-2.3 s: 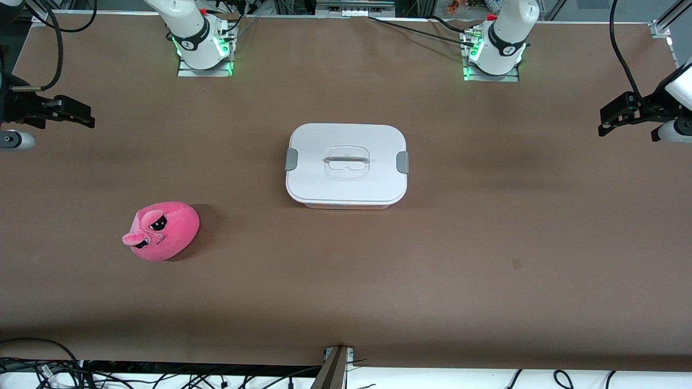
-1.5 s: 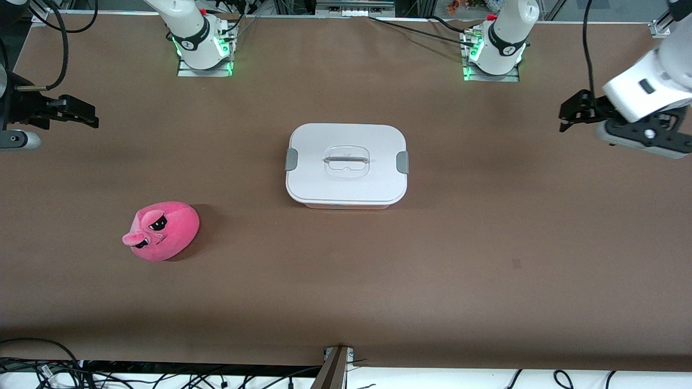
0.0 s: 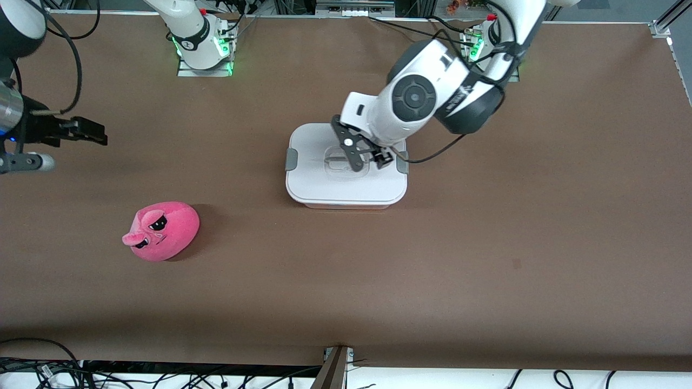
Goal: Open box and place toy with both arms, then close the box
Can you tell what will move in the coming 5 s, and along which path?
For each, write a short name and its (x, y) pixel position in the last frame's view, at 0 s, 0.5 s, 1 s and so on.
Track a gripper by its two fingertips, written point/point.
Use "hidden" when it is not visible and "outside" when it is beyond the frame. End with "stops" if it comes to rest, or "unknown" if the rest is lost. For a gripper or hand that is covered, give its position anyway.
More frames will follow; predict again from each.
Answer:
white box lid with grey handle: (346, 163) (346, 163) (346, 163) (346, 162) (357, 161) (399, 167) (466, 179) (559, 179) (613, 177) (615, 176) (609, 177)
pink plush toy: (162, 231) (162, 231) (162, 231) (162, 231) (162, 231) (164, 231) (168, 230) (186, 225) (234, 201) (256, 186) (271, 175)
robot's left gripper: (358, 126)/(373, 157) (342, 133)/(351, 164) (344, 148)/(347, 167) (345, 157)/(345, 160) (349, 150)/(349, 153) (398, 166)/(399, 168) (465, 179)/(465, 181) (567, 174)/(567, 177) (622, 171)/(622, 174) (625, 171)/(625, 174) (615, 172)/(615, 175)
robot's right gripper: (61, 143)/(104, 142) (86, 171)/(125, 165) (99, 194)/(130, 179) (115, 204)/(142, 185) (120, 217)/(147, 197) (132, 226)/(156, 208) (154, 222)/(158, 220) (166, 223)/(168, 221) (217, 192)/(219, 190) (266, 165)/(267, 163) (277, 154)/(278, 152)

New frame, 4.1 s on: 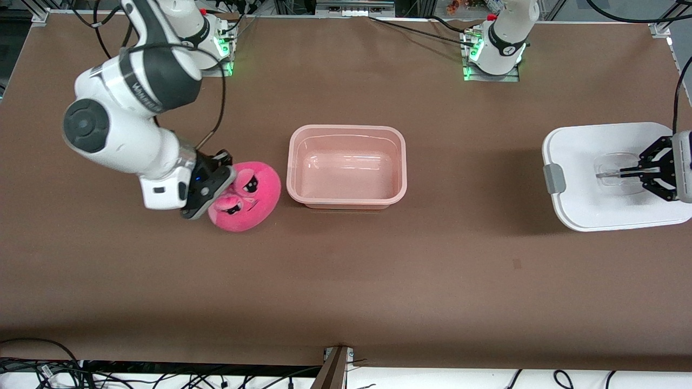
white box lid with grey handle: (620, 176) (614, 177) (608, 177) (602, 177) (588, 178) (584, 178) (534, 176) (426, 168) (361, 161) (345, 164) (345, 166)
pink plush toy: (244, 196) (259, 184) (274, 173) (289, 161) (309, 160) (330, 168) (342, 172) (342, 172) hidden hidden hidden
robot's left gripper: (627, 171)/(627, 174) (624, 171)/(625, 174) (610, 172)/(611, 175) (608, 172)/(608, 175) (593, 173)/(593, 176) (589, 173)/(589, 176) (562, 173)/(562, 176) (408, 157)/(408, 160) (354, 153)/(355, 155) (342, 161)/(342, 163) (343, 162)/(344, 164)
robot's right gripper: (227, 186)/(229, 184) (271, 162)/(273, 160) (276, 151)/(278, 150) (283, 140)/(284, 138) (312, 151)/(324, 140) (300, 145)/(333, 128) (228, 164)/(268, 153) (127, 188)/(169, 189) (64, 173)/(108, 177) (47, 138)/(91, 145) (39, 134)/(81, 140)

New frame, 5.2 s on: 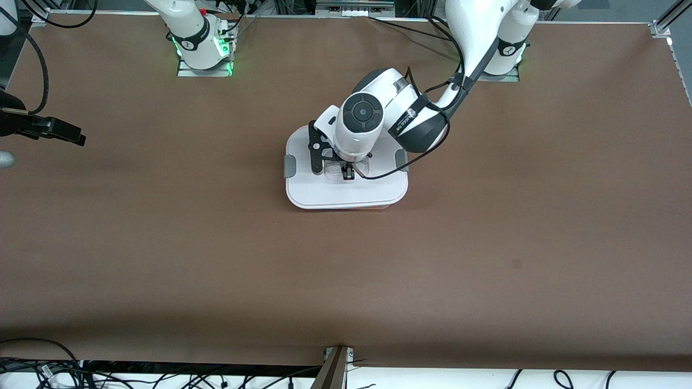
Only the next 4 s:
robot's left gripper: (344, 161)/(344, 164) (344, 160)/(344, 162) (345, 159)/(345, 162) (346, 158)/(346, 161) (353, 151)/(352, 167) (402, 131)/(411, 166) (479, 142)/(507, 174) (551, 145)/(595, 162) (576, 119)/(622, 126)

